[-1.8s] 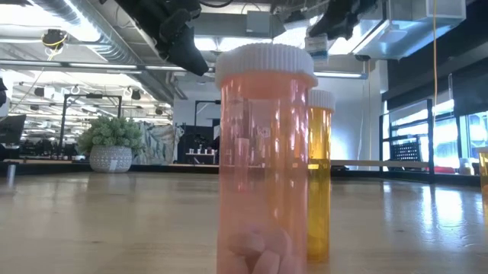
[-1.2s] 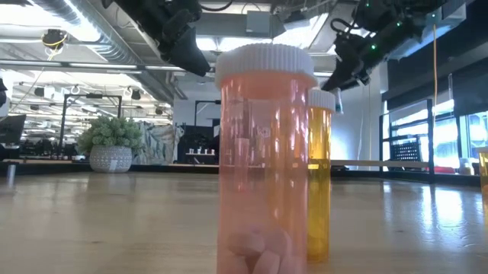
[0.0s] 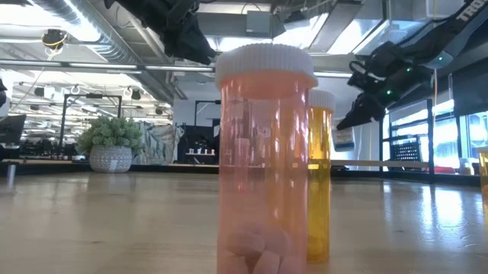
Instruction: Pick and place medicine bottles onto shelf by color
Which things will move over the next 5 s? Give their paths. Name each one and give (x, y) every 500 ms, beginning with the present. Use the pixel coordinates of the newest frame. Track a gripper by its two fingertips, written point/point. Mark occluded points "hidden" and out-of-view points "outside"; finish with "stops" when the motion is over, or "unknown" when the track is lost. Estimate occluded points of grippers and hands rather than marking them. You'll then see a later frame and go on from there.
robot's right gripper: (336, 127)/(337, 126) (334, 137)/(335, 135) stops

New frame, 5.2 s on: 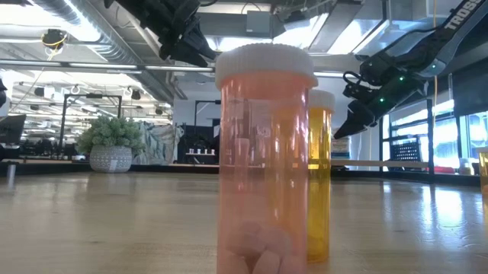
robot's right gripper: (334, 137)/(337, 137) (334, 137)/(338, 138) (335, 138)/(338, 138) (334, 137)/(338, 138) (334, 138)/(339, 138) (333, 131)/(339, 132) (330, 107)/(335, 111) (348, 96)/(349, 108) (340, 125)/(342, 133) (338, 129)/(341, 137) (340, 132)/(345, 138)

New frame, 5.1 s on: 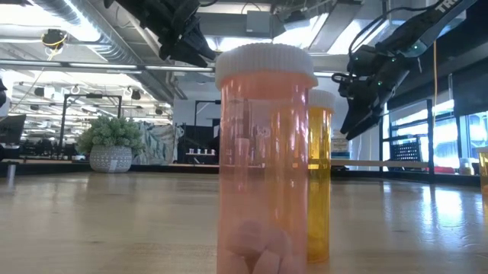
robot's left gripper: (208, 65)/(215, 58) (208, 65)/(215, 58) (208, 65)/(215, 58) (208, 65)/(215, 58) (208, 65)/(215, 58) (201, 53)/(203, 42) (127, 51)/(118, 34) outside outside outside outside
robot's right gripper: (341, 133)/(346, 139) (341, 135)/(348, 139) (346, 112)/(351, 117) (370, 68)/(353, 80) (359, 40)/(343, 60) (339, 31)/(327, 47) (311, 32)/(300, 45) (299, 31)/(292, 43) (300, 32)/(292, 43) (300, 32)/(291, 43) (303, 27)/(291, 40)

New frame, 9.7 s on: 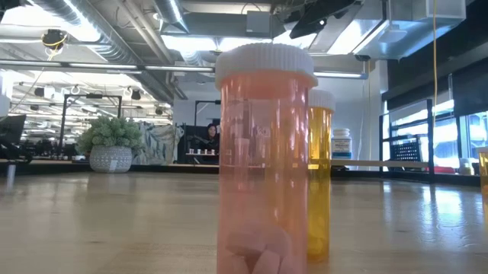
robot's left gripper: outside (27, 5)/outside (157, 12)/(158, 0) (234, 36)/(236, 29) (267, 77)/(268, 73) (267, 117)/(269, 115) (264, 124)/(267, 123) (267, 120)/(270, 118) (266, 101)/(268, 97) (265, 93)/(267, 88) (254, 84)/(255, 79)
robot's right gripper: (304, 23)/(291, 38) (304, 23)/(291, 38) (295, 20)/(287, 35) (313, 39)/(318, 46) (321, 32)/(324, 42) (323, 25)/(321, 38) (323, 25)/(321, 38) (320, 22)/(321, 38) (317, 20)/(316, 36) (300, 52)/(295, 62) (292, 60)/(286, 71)

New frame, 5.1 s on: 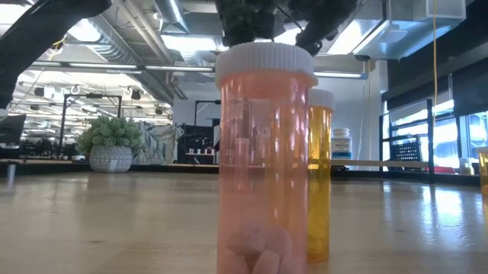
robot's left gripper: (251, 79)/(252, 74) (253, 61)/(253, 55) (255, 59)/(255, 52) (260, 57)/(261, 51) (263, 56)/(265, 49) (266, 54)/(268, 48) stops
robot's right gripper: (294, 52)/(287, 65) (297, 21)/(288, 38) (285, 45)/(281, 58) (271, 47)/(270, 60) (270, 48)/(269, 61) (264, 55)/(264, 67) (263, 51)/(262, 63) (263, 53)/(263, 62) stops

